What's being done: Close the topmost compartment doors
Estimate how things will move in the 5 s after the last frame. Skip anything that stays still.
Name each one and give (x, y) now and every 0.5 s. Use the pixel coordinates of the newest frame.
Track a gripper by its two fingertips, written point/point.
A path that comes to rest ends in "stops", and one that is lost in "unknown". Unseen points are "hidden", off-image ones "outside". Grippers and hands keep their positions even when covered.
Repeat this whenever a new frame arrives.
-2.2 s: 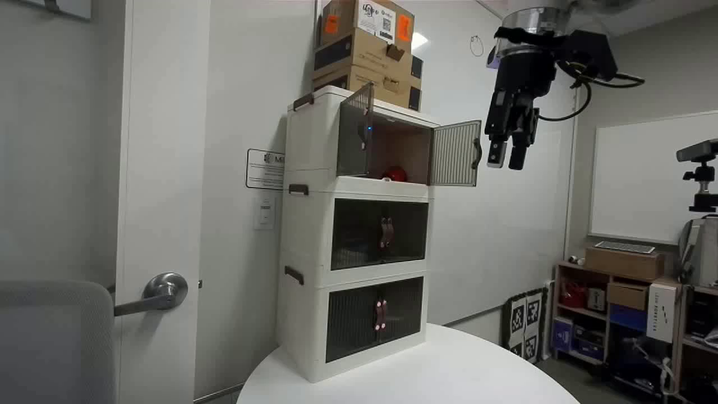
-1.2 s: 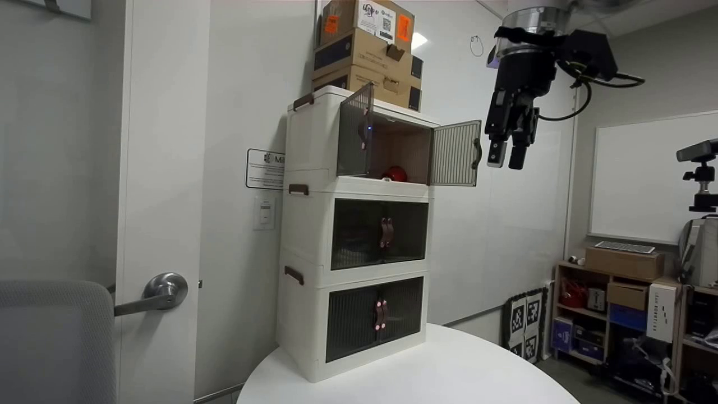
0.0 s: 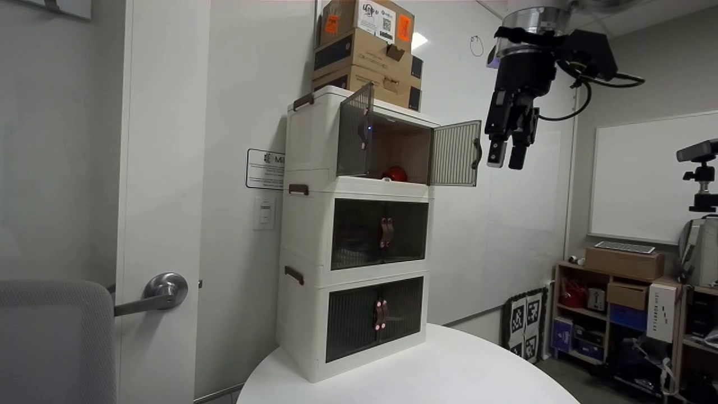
gripper: (514, 170)/(494, 168) (514, 170)/(494, 168) (494, 155)/(471, 157) (469, 102)/(441, 108) (442, 61)/(410, 67) (417, 69)/(383, 75) (392, 76)/(356, 82) (387, 75)/(350, 83) (386, 81)/(351, 90) (406, 100)/(373, 112) (419, 127)/(391, 139)

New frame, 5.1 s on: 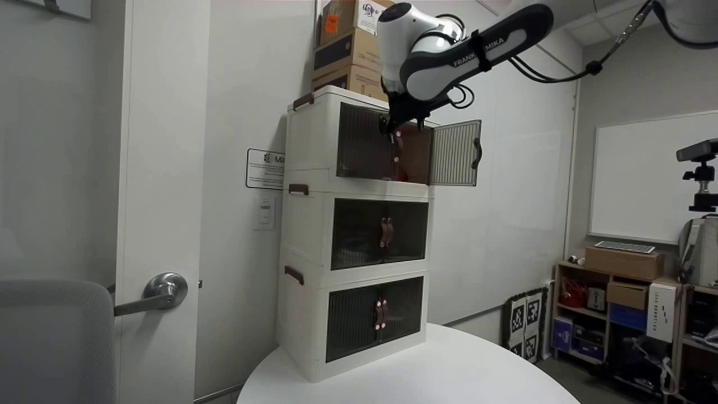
gripper: (419, 130)/(393, 141) (419, 132)/(396, 141) (417, 126)/(397, 130) (455, 105)/(437, 109) (503, 102)/(488, 101) (525, 111)/(510, 109) (518, 126)/(508, 120) (508, 139)/(503, 135) (484, 141)/(485, 140) (472, 143)/(475, 144) (462, 141)/(462, 145)

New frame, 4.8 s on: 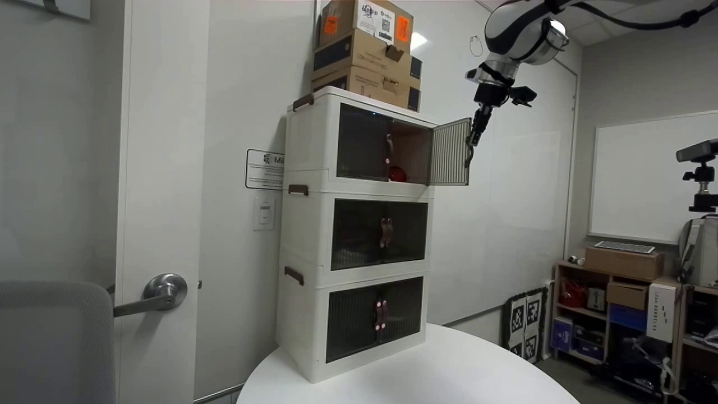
ribbed translucent door with brown handle: (451, 153) (438, 151) (422, 150) (418, 151) (414, 152) stops
gripper: (471, 144)/(473, 146) (443, 143)/(442, 149) (424, 141)/(417, 149) (417, 140)/(406, 148) (413, 139)/(398, 145) (410, 138)/(394, 143) (410, 138)/(393, 143) (408, 137)/(390, 140) (405, 131)/(386, 130) (404, 133)/(384, 133) (404, 137)/(383, 138)

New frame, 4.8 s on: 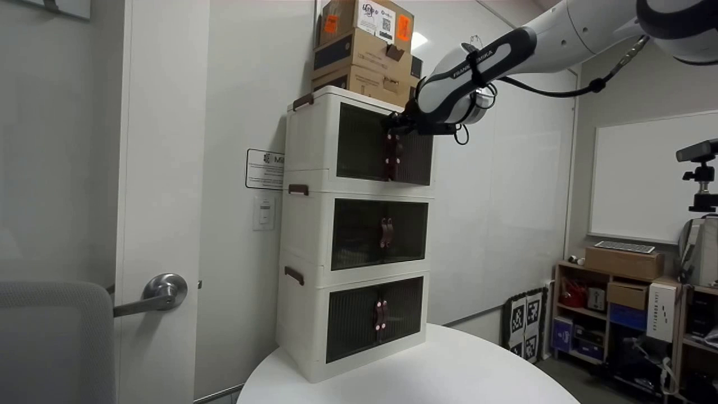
gripper: (404, 135)/(384, 135) (404, 144)/(384, 144) (407, 154)/(386, 155) (413, 171)/(392, 173) (419, 177)/(399, 181) (407, 161)/(386, 162) (400, 154)/(380, 152) (401, 152)/(382, 150) (399, 154)/(379, 152) (397, 154)/(377, 155) (396, 155)/(377, 158)

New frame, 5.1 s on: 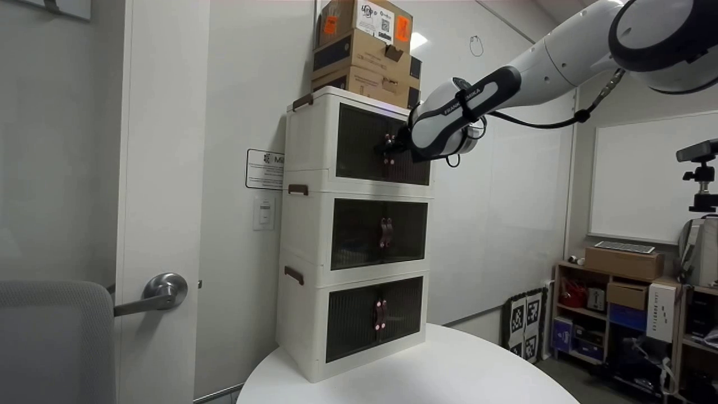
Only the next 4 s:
gripper: (396, 155)/(377, 158) (398, 155)/(378, 158) (399, 156)/(379, 158) (403, 161)/(384, 160) (428, 160)/(409, 160) (442, 161)/(424, 161) (444, 164)/(429, 160) (441, 185)/(423, 194) (430, 188)/(409, 194)

